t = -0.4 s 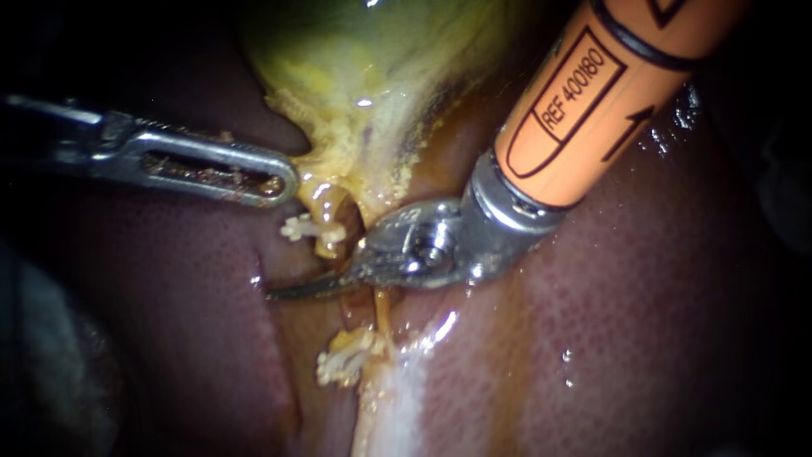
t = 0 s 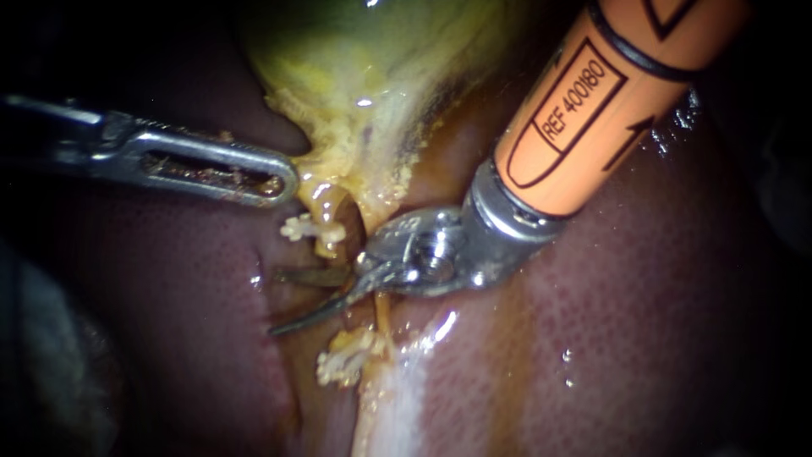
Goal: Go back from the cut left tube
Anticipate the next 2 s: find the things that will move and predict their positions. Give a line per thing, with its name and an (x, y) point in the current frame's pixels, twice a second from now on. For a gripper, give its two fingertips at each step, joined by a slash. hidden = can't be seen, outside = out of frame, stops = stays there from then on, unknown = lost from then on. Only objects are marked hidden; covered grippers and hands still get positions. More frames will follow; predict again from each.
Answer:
left gripper: (297, 179)/(293, 189) (292, 176)/(288, 187) (288, 172)/(284, 182) (292, 172)/(288, 183) (320, 189)/(317, 199)
right gripper: (274, 274)/(268, 333) (291, 289)/(285, 350) (416, 244)/(415, 323) (501, 229)/(500, 309) (521, 227)/(520, 307)

